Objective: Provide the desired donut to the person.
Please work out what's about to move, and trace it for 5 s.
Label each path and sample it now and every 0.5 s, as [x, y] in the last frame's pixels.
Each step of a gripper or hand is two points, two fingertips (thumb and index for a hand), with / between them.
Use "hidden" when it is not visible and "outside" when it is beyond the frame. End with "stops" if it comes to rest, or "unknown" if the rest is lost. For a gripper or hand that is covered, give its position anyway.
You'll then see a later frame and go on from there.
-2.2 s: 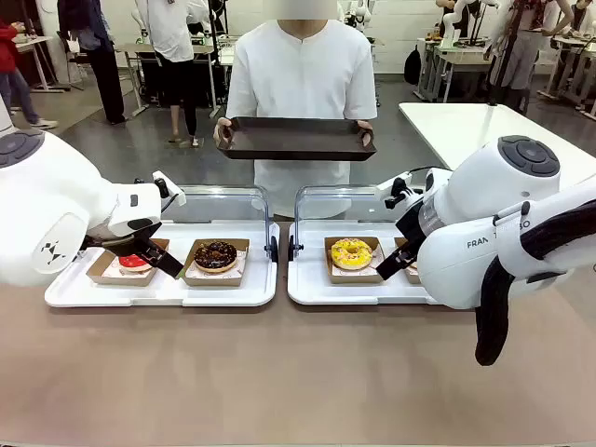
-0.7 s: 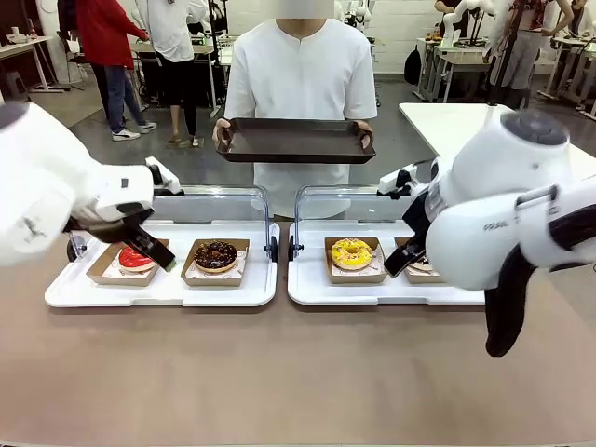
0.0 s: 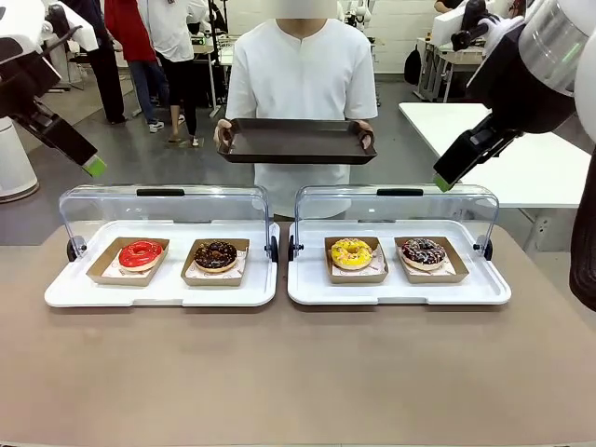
black serving tray: [297, 141] [302, 141] [304, 143] [300, 142] [293, 140] [286, 137] [282, 136] [284, 138] [287, 138] [291, 138] [295, 137]
hand on the left: [231, 125]/[222, 143] [236, 125]/[229, 143] [238, 126]/[230, 144] [232, 125]/[224, 144] [224, 123]/[217, 142] [217, 121]/[209, 140] [209, 117]/[199, 137] [200, 110]/[185, 131] [207, 122]/[192, 148] [217, 139]/[205, 170] [225, 148]/[215, 182]
hand on the right: [359, 123]/[366, 145] [365, 124]/[371, 146] [368, 126]/[374, 148] [364, 126]/[369, 148] [358, 124]/[363, 146] [353, 121]/[357, 143] [349, 121]/[353, 142] [348, 124]/[354, 145] [350, 125]/[356, 146] [353, 126]/[359, 147] [357, 127]/[362, 147]
robot's left gripper: [99, 173]/[65, 148] [99, 173]/[65, 148] [95, 169]/[99, 156] [45, 163]/[83, 148] [20, 172]/[47, 155] [9, 180]/[30, 162] [3, 178]/[23, 158] stops
robot's right gripper: [487, 156]/[441, 186] [488, 155]/[442, 185] [480, 169]/[475, 182] [543, 165]/[593, 165] [573, 173]/outside outside outside stops

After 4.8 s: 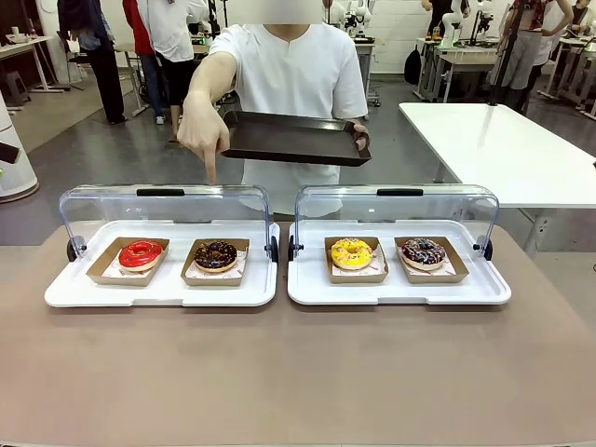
hand on the left: [223, 149]/[212, 183] [227, 146]/[220, 180] [223, 149]/[217, 183] [221, 150]/[216, 182] [217, 148]/[212, 178] [220, 147]/[215, 177] [222, 146]/[219, 175] [222, 144]/[219, 174] [224, 142]/[223, 174] stops
robot's left gripper: [3, 179]/[24, 159] [3, 179]/[24, 159] [3, 179]/[24, 159] [25, 175]/[43, 151] [123, 216]/[147, 178] [148, 256]/[168, 221] [150, 259]/[170, 224] [149, 258]/[169, 223] [157, 276]/[176, 244] [174, 283]/[189, 253] [181, 294]/[195, 265]

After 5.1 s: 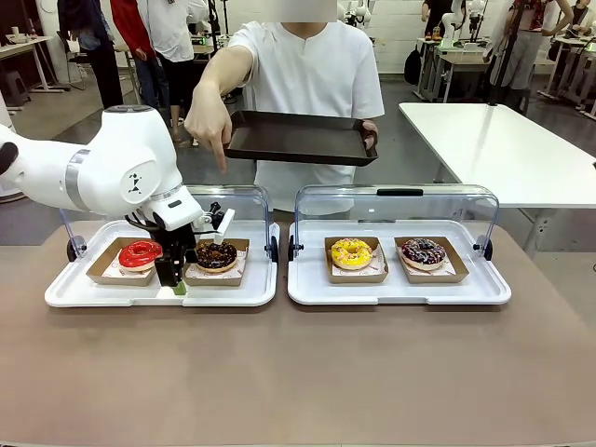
chocolate donut in cardboard box: [215, 261] [215, 261] [215, 261] [215, 261] [215, 261] [215, 261] [216, 261] [217, 261] [218, 260] [214, 261] [198, 250]
hand on the left: [227, 142]/[224, 172] [225, 142]/[223, 173] [226, 144]/[222, 175] [226, 146]/[222, 177] [225, 147]/[222, 178] [225, 147]/[222, 177] [223, 135]/[213, 150] [228, 124]/[219, 139] [237, 126]/[229, 144] stops
robot's left gripper: [182, 294]/[195, 266] [184, 295]/[197, 266] [184, 295]/[197, 266] [182, 298]/[196, 269] [183, 297]/[197, 268] [184, 296]/[197, 268] [192, 291]/[196, 282] [194, 288]/[195, 285] [194, 285]/[194, 284] [191, 282]/[192, 282] [165, 269]/[165, 268]

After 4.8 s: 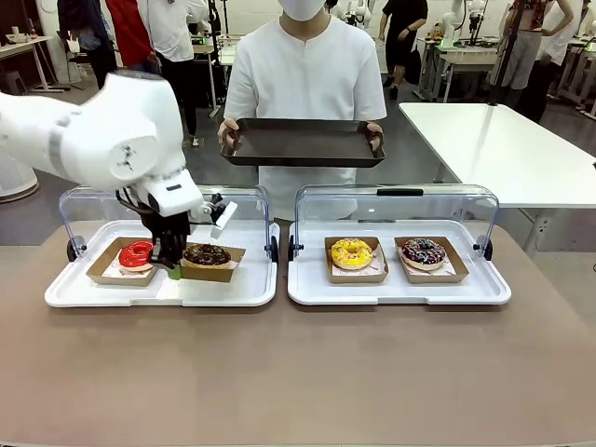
chocolate donut in cardboard box: [210, 262] [182, 234] [181, 210] [181, 211] [182, 211] [182, 211] [185, 202] [202, 157] [218, 131] [231, 134] [245, 137]
black serving tray: [303, 142] [302, 142] [300, 142] [294, 150] [289, 157] stops
hand on the left: [237, 127]/[229, 145] [235, 127]/[226, 144] [232, 127]/[223, 143] [222, 130]/[214, 151] [214, 134]/[205, 158] [212, 136]/[204, 160] [211, 136]/[202, 160] stops
hand on the right: [368, 127]/[374, 147] [368, 125]/[374, 146] [366, 125]/[372, 145] [365, 130]/[372, 154] [365, 135]/[373, 161] [365, 138]/[373, 164] [364, 139]/[372, 165] [364, 138]/[372, 164] stops
robot's left gripper: [179, 279]/[179, 278] [143, 252]/[143, 251] [142, 228]/[142, 228] [142, 229]/[143, 228] [143, 229]/[143, 228] [143, 229]/[143, 228] [143, 226]/[143, 225] [151, 167]/[151, 167] [192, 140]/[192, 139] [218, 144]/[218, 143] [223, 150]/[223, 150]

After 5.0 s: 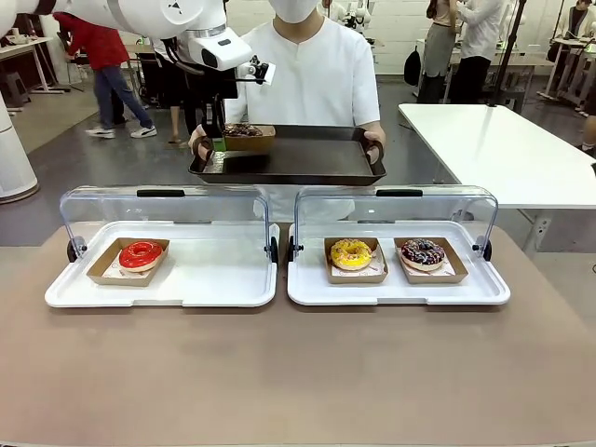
chocolate donut in cardboard box: [245, 137] [243, 142] [240, 146] [237, 147] [235, 148] [232, 148] [229, 149] [231, 145] [240, 141] [247, 144] [246, 147]
hand on the left: [207, 137]/[200, 156] [206, 136]/[200, 156] [205, 136]/[199, 156] [203, 136]/[198, 156] [202, 136]/[197, 156] [201, 132]/[196, 155] [197, 133]/[191, 156] [200, 129]/[194, 151] [213, 129]/[207, 148] [225, 131]/[217, 150] [227, 132]/[217, 152]
hand on the right: [365, 135]/[372, 159] [364, 134]/[371, 159] [363, 134]/[370, 158] [361, 133]/[367, 158] [359, 132]/[366, 157] [356, 132]/[364, 156] [354, 132]/[361, 156] [353, 129]/[361, 152] [354, 128]/[361, 147] [351, 129]/[358, 149] [347, 133]/[354, 152]
robot's left gripper: [223, 150]/[223, 150] [220, 157]/[220, 156] [215, 163]/[222, 147] [214, 161]/[222, 143] [213, 159]/[222, 140] [194, 156]/[207, 134] [121, 217]/[143, 185] [106, 230]/[129, 197] [107, 230]/[130, 197] [94, 211]/[109, 183] [34, 186]/[56, 168]

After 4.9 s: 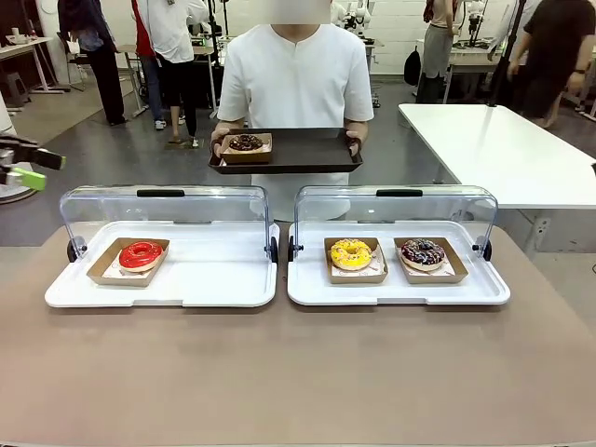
chocolate donut in cardboard box: [246, 147] [244, 147] [243, 147] [240, 147] [239, 147] [238, 147] [236, 147] [232, 147] [231, 146] [232, 146] [238, 148]
black serving tray: [286, 151] [284, 151] [282, 150] [280, 150] [278, 151] [277, 152] [275, 151] [272, 151] [270, 151] [272, 150] [278, 152]
hand on the left: [227, 131]/[217, 152] [226, 133]/[216, 152] [224, 134]/[214, 152] [221, 134]/[211, 153] [220, 134]/[210, 153] [219, 133]/[208, 153] [217, 133]/[207, 152] [214, 133]/[203, 152] [211, 132]/[201, 152] [214, 132]/[203, 151] [219, 132]/[208, 152]
hand on the right: [347, 133]/[354, 152] [346, 133]/[352, 152] [347, 131]/[351, 151] [374, 100]/[384, 109] [422, 110]/[431, 118] [439, 148]/[446, 167] [436, 157]/[446, 182] [433, 154]/[444, 182] [432, 152]/[442, 182] [433, 147]/[441, 180] [434, 147]/[442, 180]
robot's left gripper: [50, 185]/[69, 166] outside/[24, 189] [5, 208]/[29, 182] stops
robot's right gripper: outside outside outside outside outside outside outside outside outside [529, 227]/[557, 259] [496, 264]/[519, 298]

